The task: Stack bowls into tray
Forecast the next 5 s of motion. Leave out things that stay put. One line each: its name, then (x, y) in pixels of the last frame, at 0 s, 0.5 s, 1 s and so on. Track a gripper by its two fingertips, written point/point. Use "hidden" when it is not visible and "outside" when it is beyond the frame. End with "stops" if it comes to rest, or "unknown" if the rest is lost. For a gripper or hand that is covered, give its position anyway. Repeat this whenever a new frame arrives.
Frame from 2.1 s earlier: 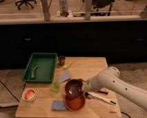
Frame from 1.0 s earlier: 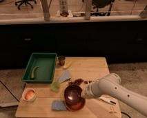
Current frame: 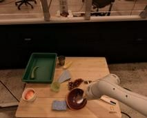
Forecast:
dark purple bowl: (77, 98) (77, 99) (77, 99) (77, 99) (76, 98) (75, 97) (74, 96) (72, 93) (70, 90) (68, 87) (66, 84)
reddish-brown bowl: (76, 100) (76, 100) (76, 100) (76, 100) (76, 99) (75, 99) (73, 98) (71, 95) (70, 92) (68, 89) (66, 86)
robot's right gripper: (92, 101)/(77, 96) (92, 102)/(76, 97) (90, 103)/(75, 98) (90, 104)/(76, 98) (88, 104)/(75, 98) (84, 104)/(75, 100) (80, 104)/(78, 103) (79, 104)/(79, 103) (79, 103)/(78, 103) (78, 97)/(77, 97) (75, 93)/(74, 93)

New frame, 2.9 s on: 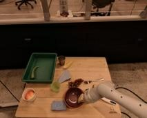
dark purple bowl: (74, 97) (72, 94) (70, 91) (68, 88) (66, 85) (64, 82) (62, 79) (61, 76) (59, 73) (57, 70) (55, 67)
reddish-brown bowl: (74, 98) (72, 95) (70, 92) (68, 89) (66, 86) (64, 83) (62, 80) (61, 78) (59, 75) (57, 72) (55, 69)
robot's right gripper: (81, 104)/(78, 103) (80, 104)/(79, 104) (79, 104)/(78, 103) (78, 98)/(77, 97) (75, 94)/(74, 94) (72, 89)/(71, 88) (70, 84)/(69, 84) (66, 79)/(65, 79) (64, 76)/(63, 76) (63, 74)/(62, 74) (62, 72)/(61, 72)

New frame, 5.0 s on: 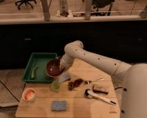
dark purple bowl: (55, 67) (54, 67) (53, 67) (52, 67) (52, 67) (51, 66) (50, 66) (49, 66) (49, 66) (48, 65) (47, 65)
reddish-brown bowl: (55, 69) (54, 68) (54, 68) (53, 68) (52, 68) (52, 67) (51, 67) (51, 67) (50, 66) (49, 66) (49, 66)
robot's right gripper: (62, 72)/(61, 72) (61, 71)/(60, 71) (60, 70)/(58, 69) (57, 69)/(56, 68) (55, 67)/(54, 67) (53, 66)/(52, 66) (53, 66)/(52, 65) (54, 65)/(51, 65) (56, 65)/(48, 63) (56, 65)/(48, 62) (59, 64)/(46, 61)

